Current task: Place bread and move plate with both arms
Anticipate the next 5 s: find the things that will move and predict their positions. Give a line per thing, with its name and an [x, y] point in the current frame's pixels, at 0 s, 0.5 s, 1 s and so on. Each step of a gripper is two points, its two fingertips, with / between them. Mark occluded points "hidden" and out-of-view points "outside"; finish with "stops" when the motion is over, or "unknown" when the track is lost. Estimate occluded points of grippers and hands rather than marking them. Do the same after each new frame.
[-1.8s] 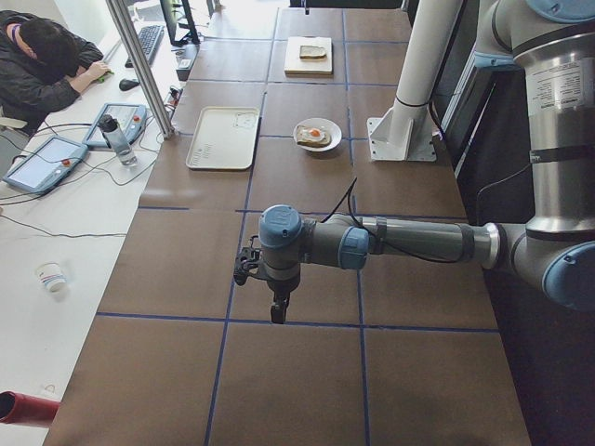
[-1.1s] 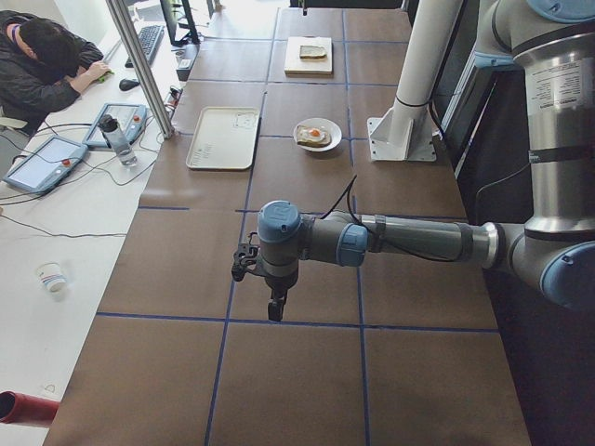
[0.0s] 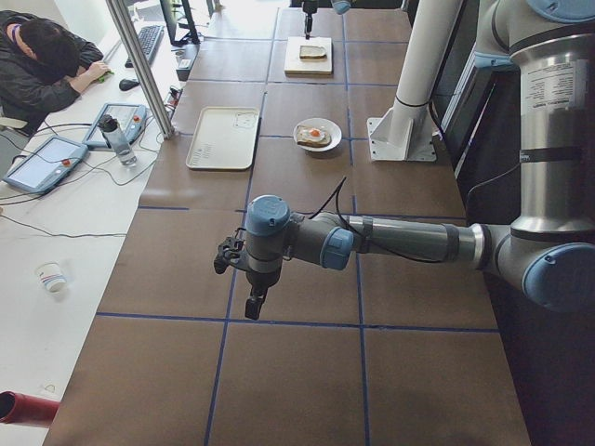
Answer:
plain bread slice: [313, 52] [313, 52] [313, 52] [313, 52] [314, 53] [314, 54] [312, 55] [306, 54] [300, 54] [301, 71] [304, 96]
robot's right gripper: [310, 37]/[309, 31] [314, 43]/[313, 38] [317, 47]/[316, 42] [319, 49]/[318, 44] [320, 48]/[319, 46] [320, 47]/[320, 47] [320, 46]/[320, 46] [319, 42]/[319, 42] [311, 39]/[311, 39] [296, 54]/[296, 54] [297, 84]/[297, 84]

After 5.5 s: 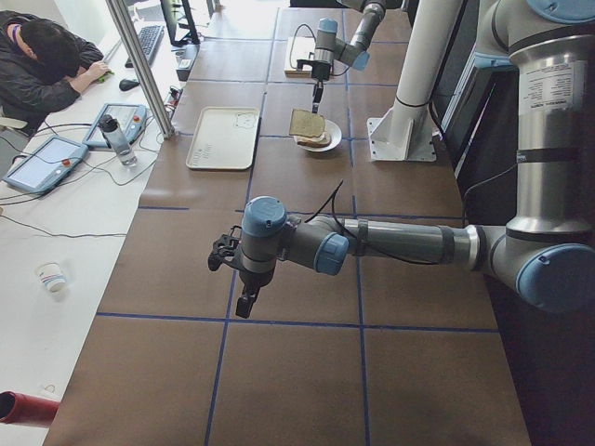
robot's left gripper: [246, 314]/[259, 285] [245, 314]/[259, 285] [245, 314]/[259, 285] [245, 313]/[259, 284] [244, 310]/[258, 282] [229, 295]/[243, 267] [233, 277]/[245, 249] [253, 244]/[259, 216] [277, 202]/[277, 175] [300, 175]/[298, 151] [322, 154]/[321, 132]
robot's right gripper: [317, 113]/[317, 113] [324, 119]/[324, 119] [324, 121]/[324, 121] [322, 122]/[322, 121] [312, 113]/[311, 109] [291, 85]/[289, 76] [288, 40]/[283, 32] [310, 9]/[304, 2] [317, 4]/outside stops

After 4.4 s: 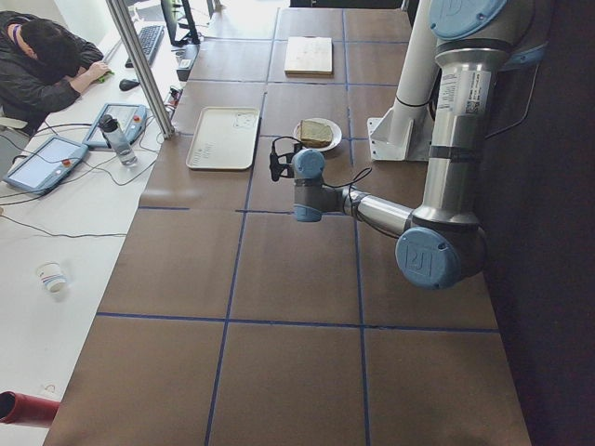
plain bread slice: [316, 132] [316, 132] [316, 132] [316, 131] [316, 131] [316, 128] [315, 124] [312, 120] [282, 119] [252, 118] [236, 121]
white round plate: [317, 135] [317, 135] [317, 134] [317, 134] [317, 133] [317, 129] [316, 125] [314, 122] [285, 121] [255, 120] [239, 123]
bread topped with fried egg: [313, 137] [313, 137] [313, 136] [313, 136] [313, 135] [313, 131] [313, 127] [310, 124] [280, 123] [250, 122] [234, 125]
robot's left gripper: [297, 178]/[295, 154] [320, 155]/[319, 133] [323, 157]/[321, 136] [320, 152]/[319, 140] [320, 145]/[320, 144] [321, 142]/[321, 141] [321, 139]/[321, 138] [318, 131]/[318, 130] [294, 127]/[294, 126] [260, 127]/[260, 126] [237, 132]/[236, 131]

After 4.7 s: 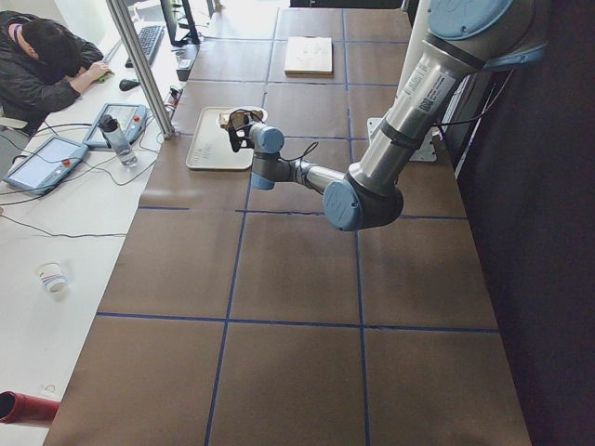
plain bread slice: [239, 118] [234, 123] [230, 128] [226, 132] stops
white round plate: [243, 120] [237, 125] [231, 131] [227, 135] stops
bread topped with fried egg: [237, 122] [232, 127] [227, 132] [223, 137] stops
robot's left gripper: [247, 130]/[247, 129] [233, 134]/[233, 132] [232, 139]/[231, 138] [231, 140]/[230, 138] [230, 148]/[226, 131] [228, 147]/[224, 125] [225, 147]/[221, 124] [213, 173]/[215, 150] [198, 233]/[213, 211] [220, 305]/[236, 277] [260, 337]/[269, 304]

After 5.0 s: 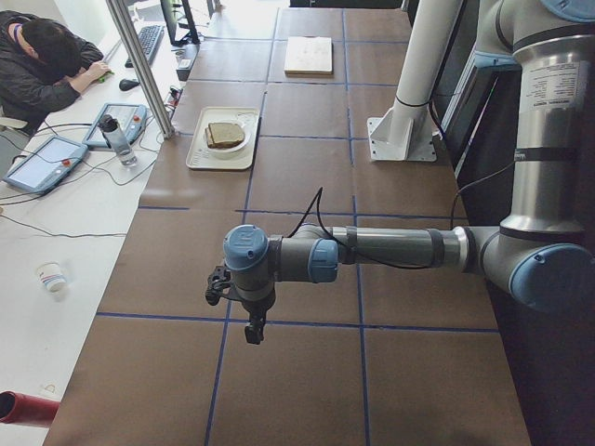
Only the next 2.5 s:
robot's left gripper: [260, 338]/[269, 304] [267, 330]/[272, 297] [271, 328]/[276, 295] stops

